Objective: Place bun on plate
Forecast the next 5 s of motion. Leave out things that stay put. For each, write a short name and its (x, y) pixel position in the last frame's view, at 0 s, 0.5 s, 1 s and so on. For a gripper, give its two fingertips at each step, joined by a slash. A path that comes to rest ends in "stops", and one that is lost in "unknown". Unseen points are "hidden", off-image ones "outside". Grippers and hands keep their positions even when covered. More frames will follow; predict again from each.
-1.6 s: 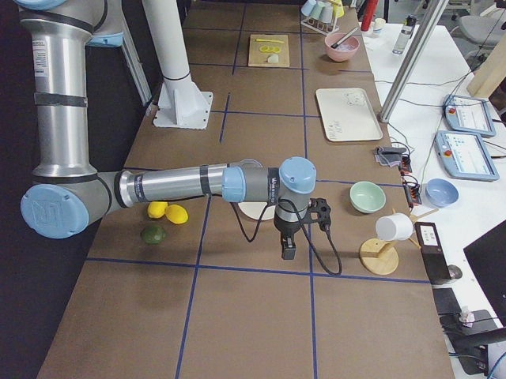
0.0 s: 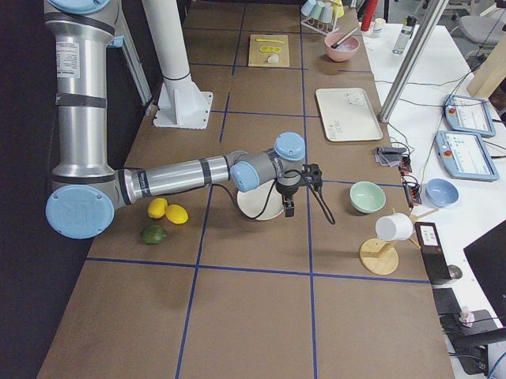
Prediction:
cream round plate: (260, 201) (261, 201) (261, 200) (262, 198) (264, 188) (268, 168) (274, 135) (277, 108) stops
robot's right gripper: (284, 194)/(288, 216) (273, 189)/(274, 209) (266, 207)/(266, 228) (264, 214)/(264, 229) (264, 215)/(265, 217) (280, 175)/(280, 176) (287, 133)/(287, 134) (279, 121)/(279, 122) (275, 120)/(274, 125) (284, 112)/(283, 128) (302, 129)/(307, 145)

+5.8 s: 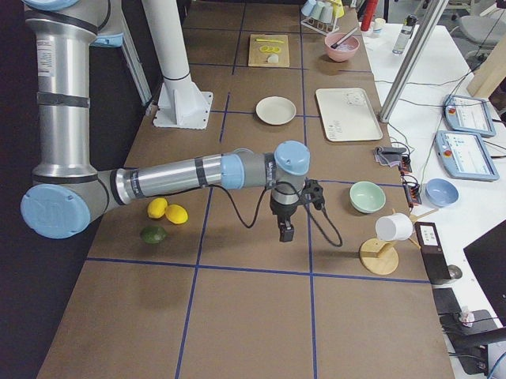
small white bun: (273, 58) (273, 58) (273, 58) (273, 58) (273, 58) (273, 58) (273, 58) (278, 60) (281, 66) (280, 82) (278, 94)
robot's left gripper: outside/(289, 0) outside/(294, 3) (289, 29)/(286, 34) (278, 53)/(278, 60) (275, 55)/(275, 63) (274, 55)/(274, 63) (274, 59)/(274, 62) (278, 61)/(278, 63) (282, 65)/(282, 67) (281, 84)/(281, 86) (278, 102)/(278, 104)
robot's right gripper: (278, 213)/(285, 238) (263, 230)/(266, 257) (263, 230)/(267, 257) (263, 230)/(267, 257) (263, 230)/(267, 256) (263, 230)/(267, 257) (263, 230)/(267, 257) (263, 229)/(267, 256) (266, 227)/(270, 253) (268, 226)/(271, 252) (269, 223)/(272, 250)

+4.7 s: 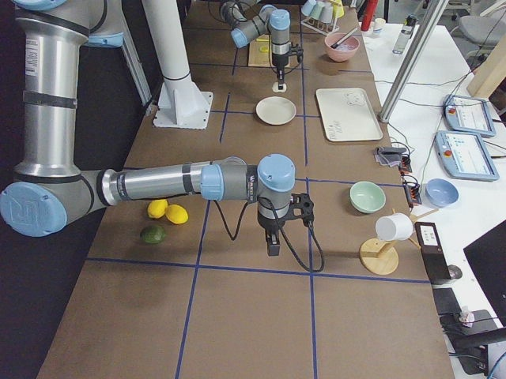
small white bun: (279, 87) (277, 98) (275, 109) stops
robot's left gripper: (280, 90)/(280, 91) (278, 108)/(278, 110) (276, 110)/(276, 115) (280, 84)/(278, 95) (299, 37)/(295, 47) (308, 8)/(305, 18) outside outside outside outside outside
robot's right gripper: (268, 225)/(271, 252) (269, 222)/(273, 249) (269, 221)/(273, 247) (269, 219)/(273, 246) (269, 218)/(274, 244) (269, 218)/(273, 245) (269, 222)/(272, 249) (279, 227)/(282, 254) (281, 233)/(284, 260) stops

